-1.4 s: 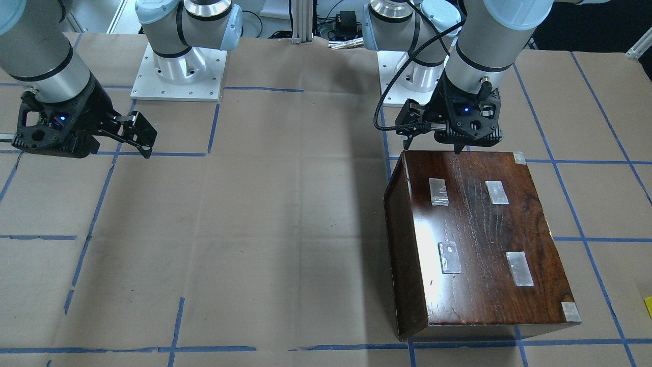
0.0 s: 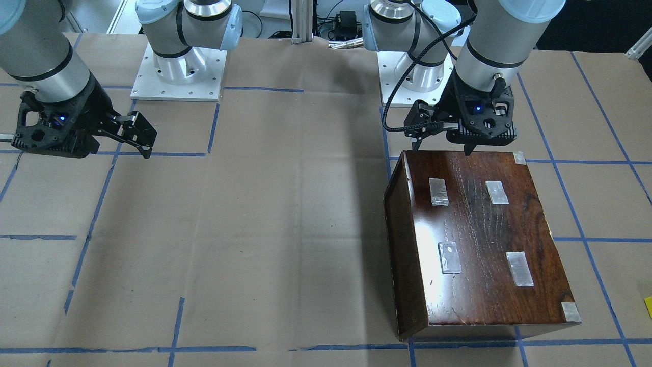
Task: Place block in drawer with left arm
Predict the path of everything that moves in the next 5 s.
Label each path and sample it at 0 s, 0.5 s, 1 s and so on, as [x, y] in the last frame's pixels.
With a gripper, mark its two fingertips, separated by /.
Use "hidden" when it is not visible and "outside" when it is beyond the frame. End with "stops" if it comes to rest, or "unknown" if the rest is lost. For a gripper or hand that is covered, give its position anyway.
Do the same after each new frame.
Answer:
robot's left gripper: [465, 153]/[418, 149] [537, 160]/[492, 162] [608, 174]/[567, 176] [630, 203]/[593, 203] [609, 217]/[576, 216] [590, 230]/[560, 228] [581, 236]/[551, 234] [573, 241]/[544, 239] [573, 242]/[544, 240] [579, 244]/[550, 242] [584, 247]/[554, 245]

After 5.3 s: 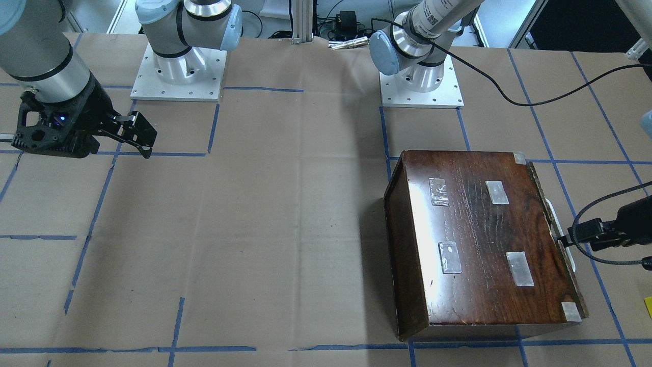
light wooden drawer: [541, 242] [556, 242] [566, 243] stops
robot's left gripper: [590, 247]/[560, 244] [604, 242]/[574, 238] [618, 236]/[588, 232] [630, 238]/[599, 234] [632, 237]/[601, 233] [632, 237]/[601, 233] outside/[619, 227] outside outside outside outside

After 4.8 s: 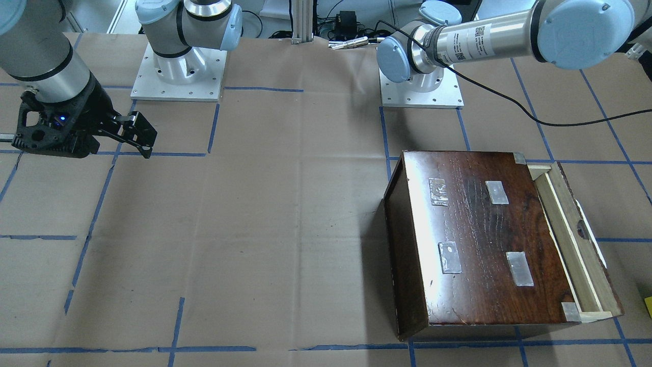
yellow block: [651, 306] [651, 306] [651, 306] [651, 306] hidden hidden hidden hidden [595, 211] [584, 218] [579, 222]
robot's left gripper: outside outside outside/[649, 312] outside outside outside outside outside/[634, 212] [609, 213]/[585, 214] [590, 221]/[567, 222] [585, 225]/[563, 227]

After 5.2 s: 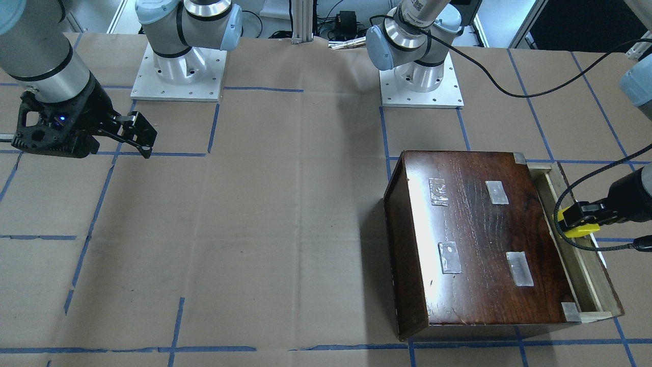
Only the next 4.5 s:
yellow block: [578, 223] [569, 226] [560, 230] stops
robot's left gripper: [584, 226]/[561, 227] [579, 229]/[557, 230] [592, 228]/[552, 230] [608, 216]/[565, 218] [594, 194]/[550, 200] [527, 176]/[482, 185] [459, 150]/[413, 156] [450, 136]/[406, 139] stops

